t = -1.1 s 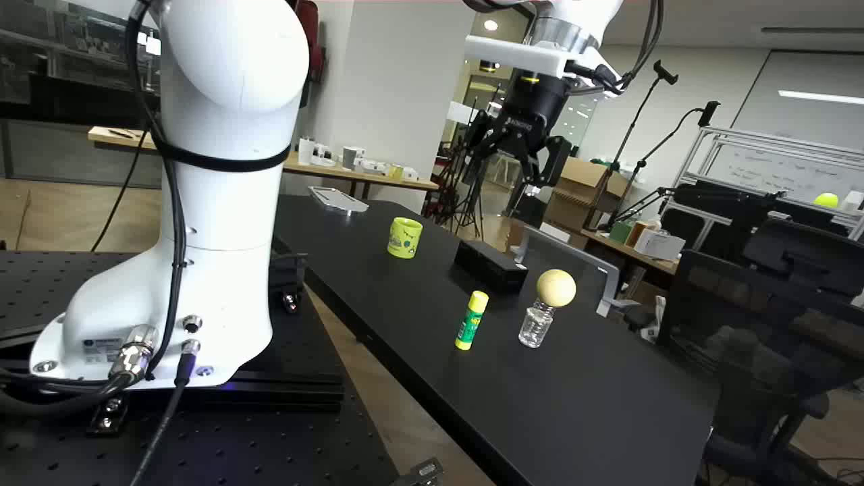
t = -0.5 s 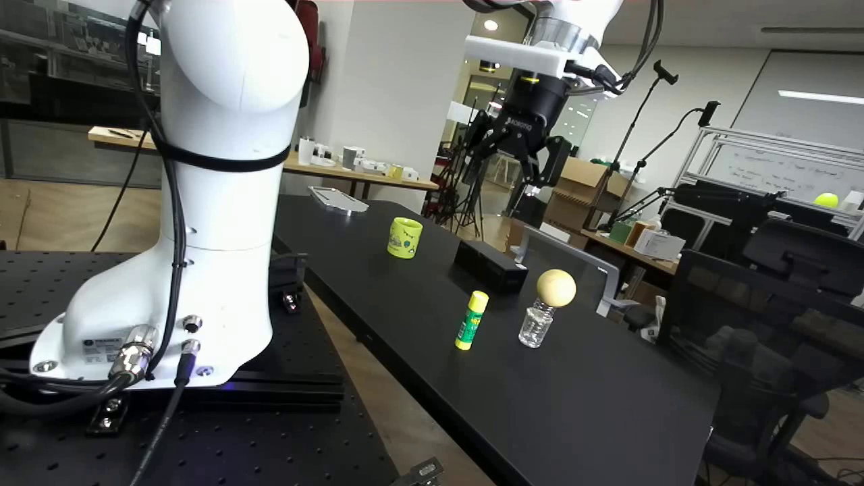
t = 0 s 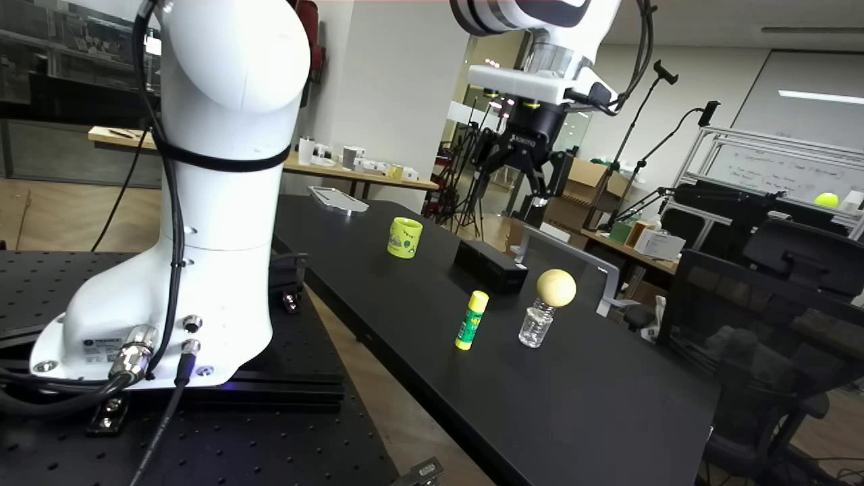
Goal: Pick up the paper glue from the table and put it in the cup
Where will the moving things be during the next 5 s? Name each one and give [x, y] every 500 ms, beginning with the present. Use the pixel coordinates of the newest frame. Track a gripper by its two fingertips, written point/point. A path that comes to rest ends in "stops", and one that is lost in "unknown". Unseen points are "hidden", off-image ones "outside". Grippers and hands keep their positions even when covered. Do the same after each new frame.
yellow and green glue stick: [471, 320] [471, 320] [471, 320] [471, 320] [471, 319] [472, 305] [476, 256] [461, 212] [438, 190] [426, 199] [414, 208]
black two-finger robot gripper: [474, 198]/[531, 217] [478, 243]/[521, 258] [474, 271]/[516, 286] [468, 288]/[503, 304] [464, 301]/[491, 318] [469, 286]/[486, 295] [473, 236]/[490, 243] [456, 194]/[472, 199] [432, 175]/[449, 179] [421, 184]/[437, 188] [409, 193]/[425, 197]

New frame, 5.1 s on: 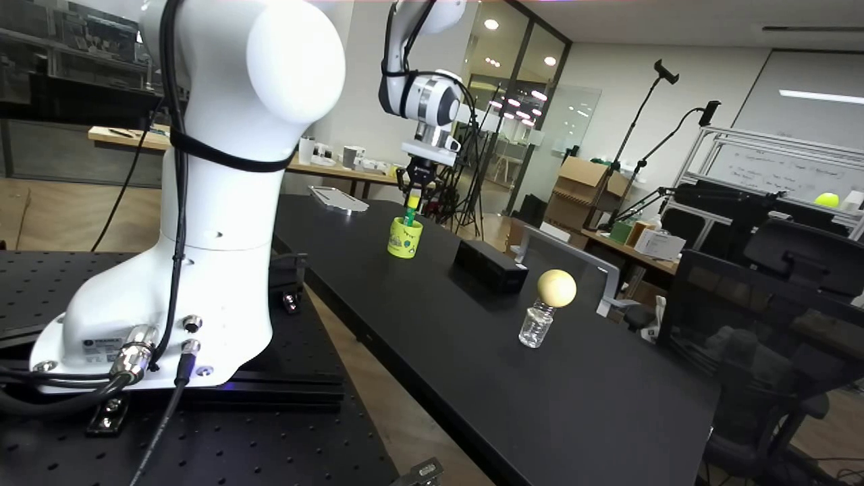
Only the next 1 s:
yellow and green glue stick: [410, 211] [406, 226] [406, 234]

